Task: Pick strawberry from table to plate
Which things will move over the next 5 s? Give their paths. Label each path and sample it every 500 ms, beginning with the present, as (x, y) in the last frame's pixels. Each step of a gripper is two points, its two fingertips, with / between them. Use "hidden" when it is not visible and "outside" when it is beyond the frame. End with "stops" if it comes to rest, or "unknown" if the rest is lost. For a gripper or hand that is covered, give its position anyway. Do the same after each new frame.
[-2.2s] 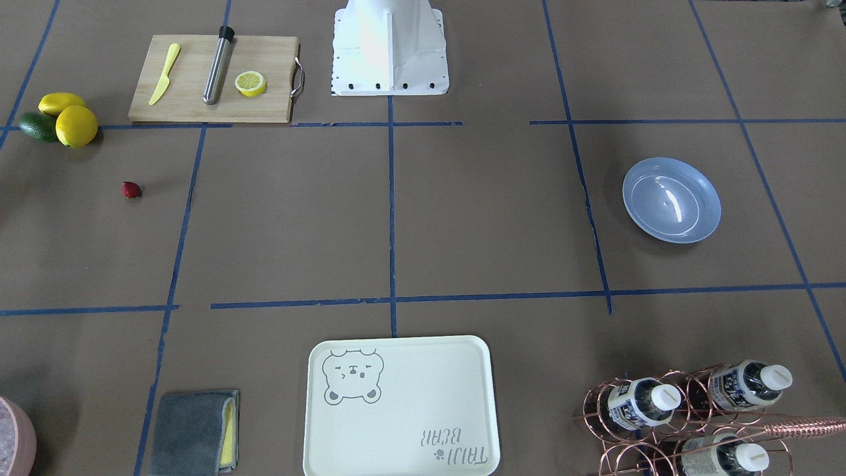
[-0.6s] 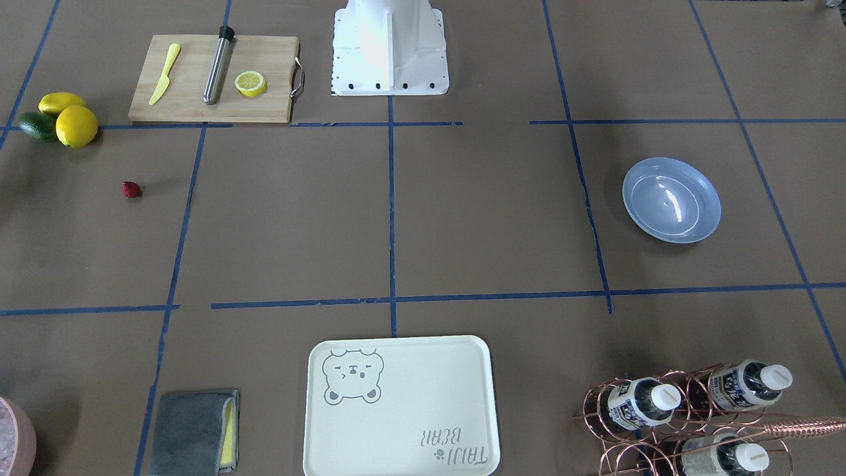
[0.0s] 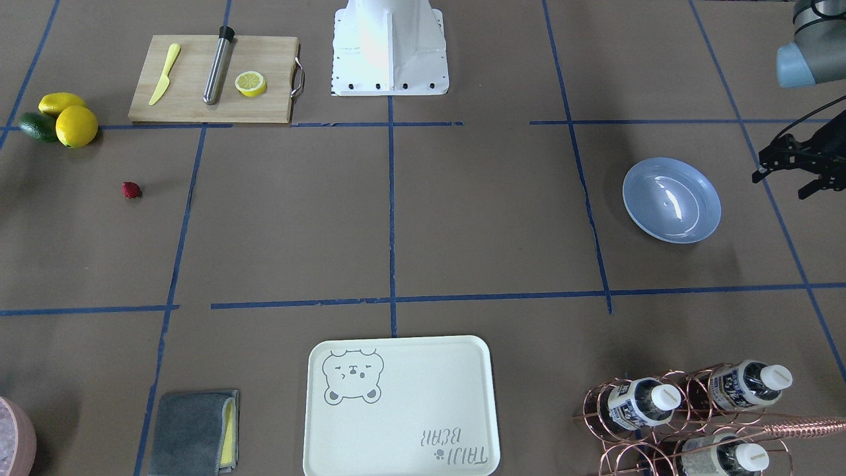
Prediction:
light blue plate: (671, 200) (671, 200) (671, 200) (666, 197) (656, 190) (627, 170) (524, 181) (430, 194) (399, 209) (389, 214) (389, 214)
robot's left gripper: (798, 195)/(755, 180) (753, 204)/(713, 193) (734, 208)/(698, 198) (719, 208)/(696, 201) (697, 203)/(694, 202) (671, 184)/(669, 183) (608, 188)/(606, 187) (469, 199)/(467, 198) (436, 212)/(434, 211) (438, 213)/(431, 211) (459, 219)/(428, 212)
robot's right gripper: outside outside outside outside outside outside outside outside (14, 191)/outside (56, 186)/(8, 198) (131, 192)/(86, 199)

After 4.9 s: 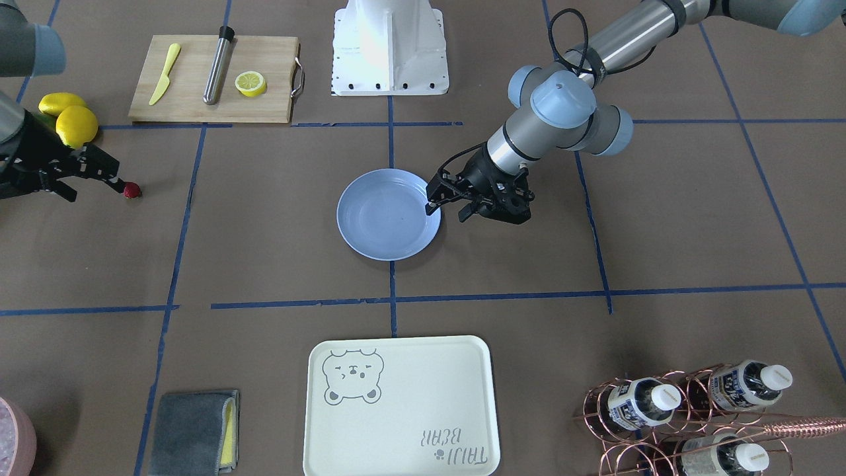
red strawberry: (131, 189) (131, 189) (133, 189) (143, 186) (165, 184) (261, 183) (356, 183) (404, 188) (398, 199) (392, 211) (389, 217)
robot's left gripper: (457, 218)/(427, 211) (461, 220)/(429, 213) (462, 220)/(429, 213) (462, 220)/(429, 213) (462, 218)/(429, 209) (518, 229)/(483, 217) (611, 241)/(575, 225) (642, 236)/(606, 220) stops
robot's right gripper: (118, 191)/(72, 199) (156, 193)/(111, 197) (155, 191)/(113, 193) (145, 196)/(126, 197) (174, 189)/(158, 191) (302, 177)/(287, 178) (407, 173)/(392, 172) (410, 203)/(396, 200) (402, 214)/(388, 211) (398, 220)/(383, 217) (404, 223)/(371, 215)

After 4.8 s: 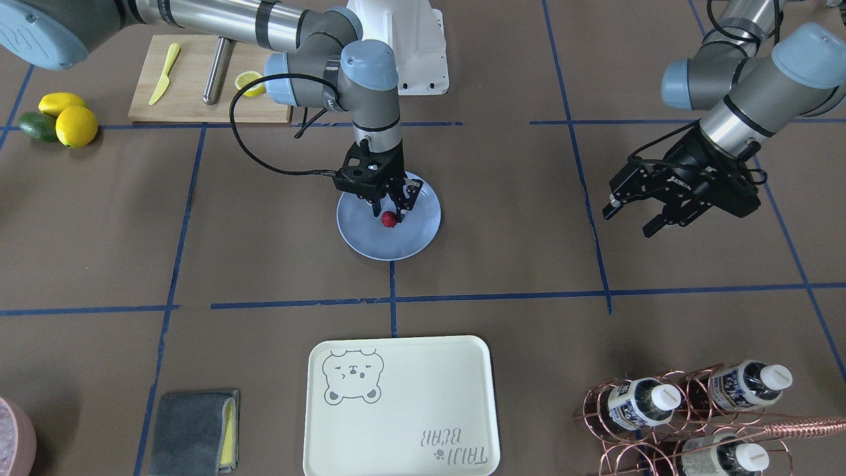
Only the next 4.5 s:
robot's left gripper: (643, 234)/(605, 217) (650, 235)/(613, 219) (748, 237)/(703, 219) outside/(820, 204) outside outside outside outside outside outside
robot's right gripper: (397, 223)/(379, 219) (388, 221)/(346, 212) (218, 209)/(168, 205) (13, 206)/outside outside outside outside outside stops

